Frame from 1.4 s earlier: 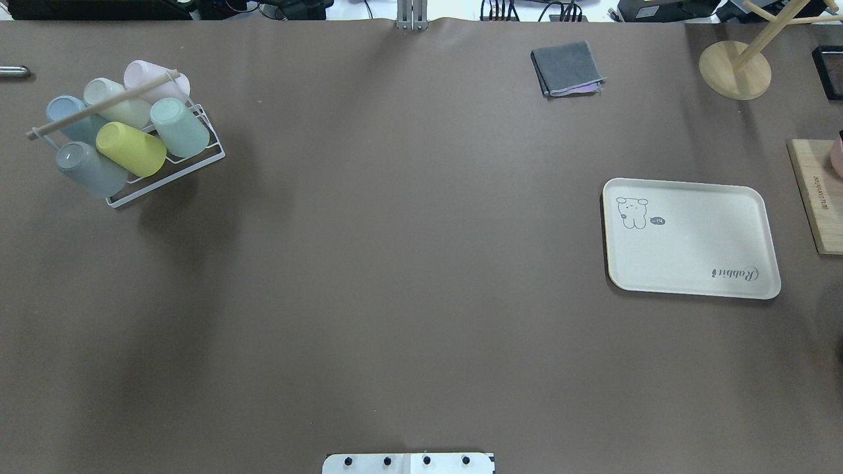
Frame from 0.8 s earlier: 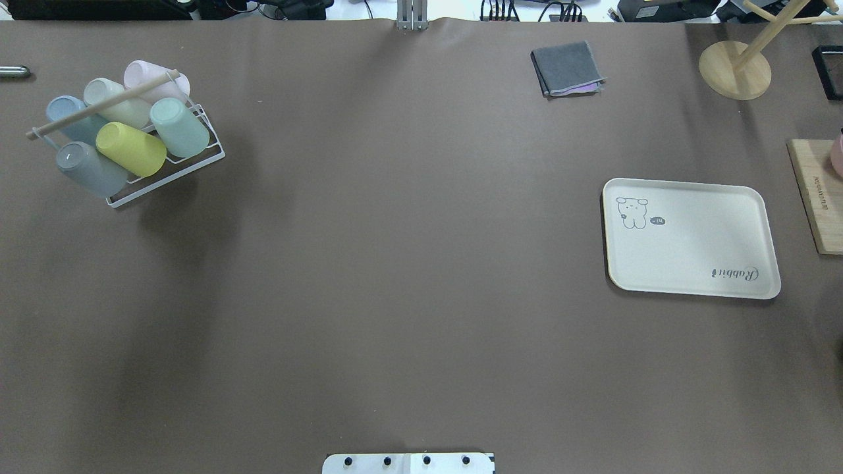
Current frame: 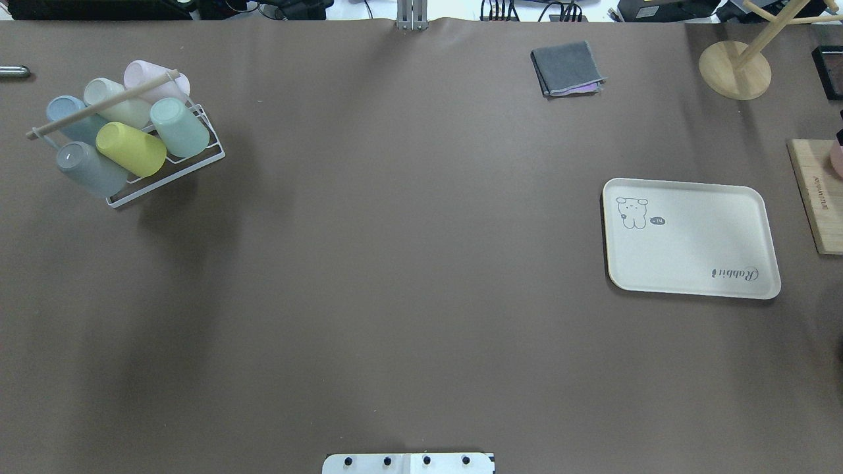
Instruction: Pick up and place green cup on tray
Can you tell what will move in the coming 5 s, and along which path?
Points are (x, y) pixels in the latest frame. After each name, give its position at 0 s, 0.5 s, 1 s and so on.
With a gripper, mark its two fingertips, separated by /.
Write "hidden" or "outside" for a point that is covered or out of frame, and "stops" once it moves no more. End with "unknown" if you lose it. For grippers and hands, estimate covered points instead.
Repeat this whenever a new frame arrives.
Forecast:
white rabbit tray: (692, 238) (692, 238) (692, 238) (692, 238) (692, 238) (692, 238) (693, 238) (694, 238) (697, 235) (681, 227) (643, 210)
robot's left gripper: outside outside outside outside outside (22, 30)/(65, 87) (73, 19)/(113, 82) (103, 16)/(129, 83) (142, 44)/(137, 102) (171, 71)/(137, 114) (183, 91)/(133, 119)
robot's right gripper: (842, 142)/outside (822, 149)/outside (778, 172)/(839, 170) (753, 205)/(806, 206) (768, 233)/(817, 236) (766, 241)/(808, 245) (762, 237)/(794, 240) (767, 236)/(778, 238) (769, 237)/(771, 237) (760, 226)/(762, 226) (739, 192)/(740, 192)

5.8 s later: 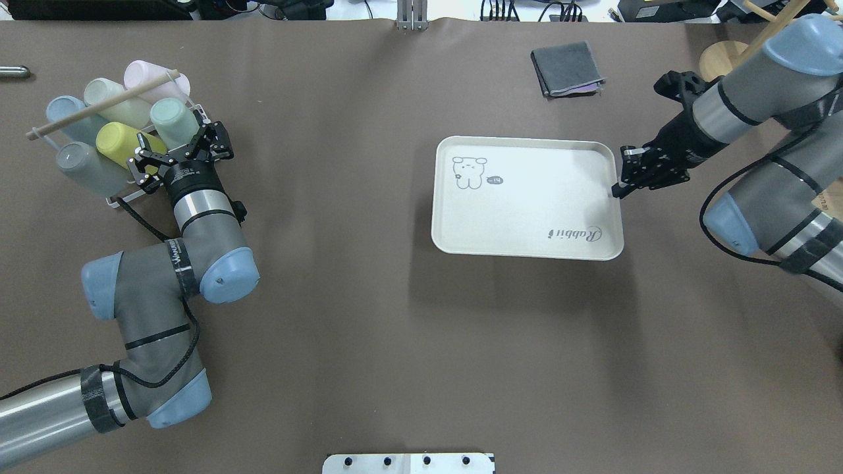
white rabbit tray: (527, 198) (450, 229) (409, 265) (398, 288) (402, 291) stops
green cup: (179, 126) (179, 126) (179, 126) (179, 126) (179, 126) (178, 125) (177, 124) (176, 121) (174, 118) (172, 113) (163, 103)
robot's left gripper: (196, 113)/(144, 134) (198, 121)/(147, 140) (205, 120)/(155, 139) (206, 122)/(158, 141) (207, 118)/(159, 137) (204, 118)/(157, 136) (199, 118)/(160, 133) (197, 117)/(163, 130) (196, 110)/(161, 122) (195, 108)/(159, 117) (188, 103)/(150, 111)
robot's right gripper: (614, 194)/(616, 195) (539, 222)/(541, 222) (495, 255)/(497, 255) (483, 275)/(484, 275) (489, 278)/(491, 278) (518, 248)/(547, 252) (660, 226)/(703, 228) (835, 230)/outside outside outside outside

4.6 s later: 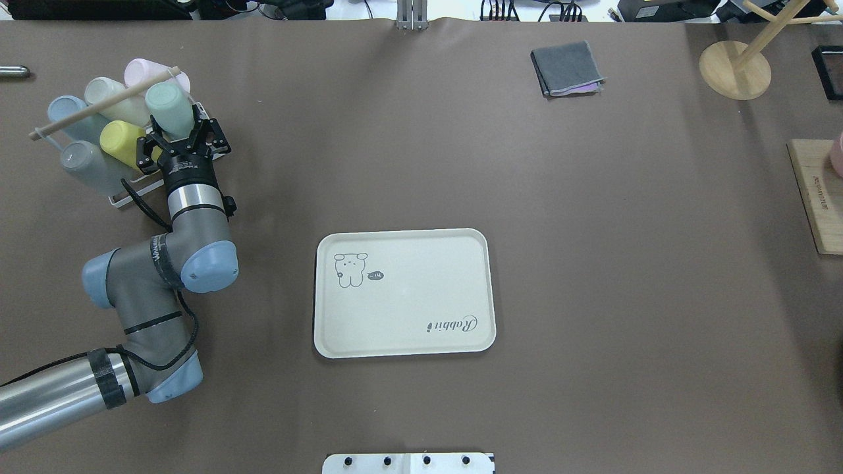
green cup: (171, 112) (160, 100) (150, 88) (156, 78) (179, 67) (222, 79) (298, 134) (364, 194) (402, 223) (419, 240) (428, 253)
robot's left gripper: (194, 108)/(157, 116) (185, 100)/(146, 108) (178, 85)/(136, 93) (183, 73)/(141, 82) (208, 62)/(172, 76) (246, 69)/(223, 91) (310, 118)/(302, 149) (367, 170)/(370, 211) (403, 208)/(412, 247) (424, 222)/(437, 258) (428, 239)/(440, 274)

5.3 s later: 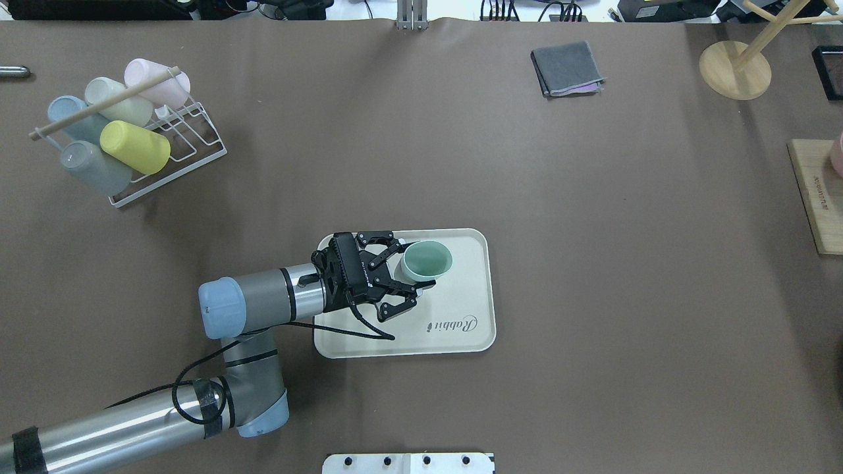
green cup: (423, 262) (420, 268) (406, 271) (393, 274) stops
robot's left gripper: (423, 248)/(435, 282) (420, 254)/(431, 288) (408, 253)/(422, 297) (384, 247)/(399, 295) (403, 235)/(422, 285) (377, 181)/(402, 228) (303, 106)/(337, 150) (226, 47)/(269, 91) (87, 29)/(136, 59) outside/(6, 94) outside

